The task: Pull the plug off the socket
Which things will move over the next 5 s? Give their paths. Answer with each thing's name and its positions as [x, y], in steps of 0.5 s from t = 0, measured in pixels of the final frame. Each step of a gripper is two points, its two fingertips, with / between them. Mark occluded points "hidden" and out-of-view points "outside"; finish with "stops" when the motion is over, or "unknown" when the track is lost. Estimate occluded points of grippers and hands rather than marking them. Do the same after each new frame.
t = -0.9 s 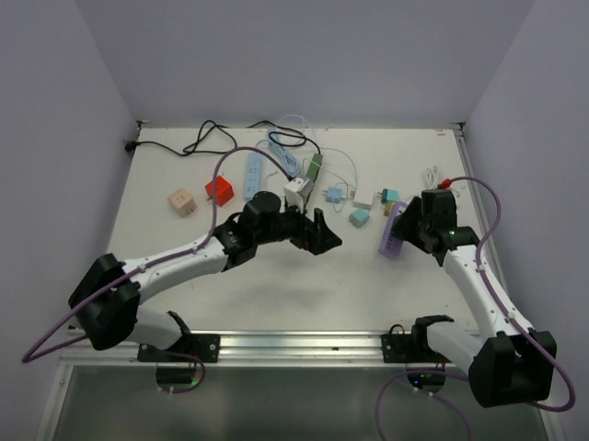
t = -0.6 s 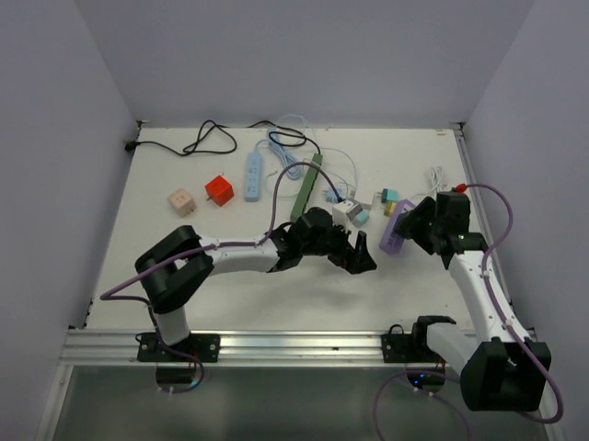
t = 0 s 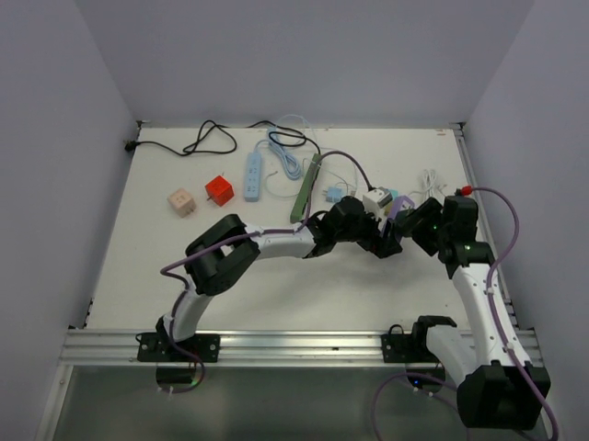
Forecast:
purple power strip: [397, 221] [402, 220] [398, 228] [404, 234] [405, 251] [403, 257] stops
dark green cube plug: [408, 221] [411, 224] [415, 229] [422, 228] [425, 228] [424, 225] [401, 202] [385, 176] [380, 175] [375, 173] [373, 174]
bundled white cord: [430, 186] [426, 188] [430, 190] [432, 191] [427, 192] [420, 193] hidden [419, 201] stops
robot's left gripper: [383, 236]/[401, 250] [387, 240]/[394, 245] [387, 251]/[393, 253] [395, 257]/[402, 259] [397, 271]/[410, 275] [380, 260]/[402, 272] [340, 206]/[368, 226] [230, 209]/[266, 225] [223, 208]/[257, 220] stops
robot's right gripper: [400, 222]/[414, 235] [402, 227]/[417, 240] [407, 231]/[422, 244] [416, 229]/[432, 242] [418, 229]/[434, 243] [418, 227]/[434, 241] [393, 206]/[407, 218] [376, 166]/[387, 178] [370, 164]/[380, 175] [366, 173]/[378, 185] [368, 173]/[384, 186]

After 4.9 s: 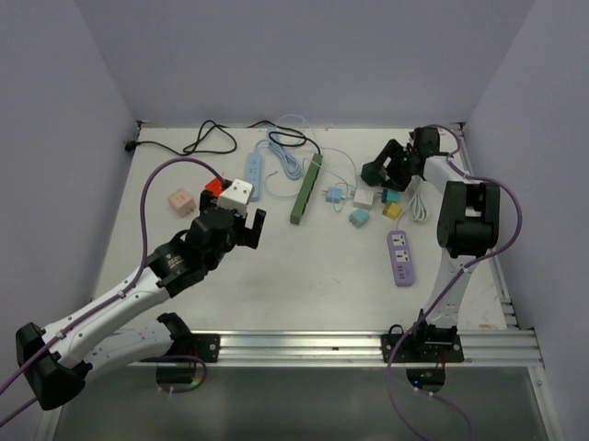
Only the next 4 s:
dark green cube plug: [373, 174] [374, 173] [375, 173] [376, 174] [384, 173] stops
robot's left gripper: [224, 208]/[258, 221] [226, 209]/[260, 222] [226, 209]/[260, 222] [225, 209]/[258, 221] [225, 210]/[258, 222] [211, 205]/[246, 213] [179, 200]/[216, 196] stops
robot's right gripper: [367, 171]/[382, 185] [380, 166]/[399, 179] [390, 167]/[398, 172] [371, 166]/[377, 169] [374, 167]/[379, 170] [380, 140]/[398, 147] [376, 192]/[404, 194] [378, 201]/[409, 209] [389, 200]/[420, 213]

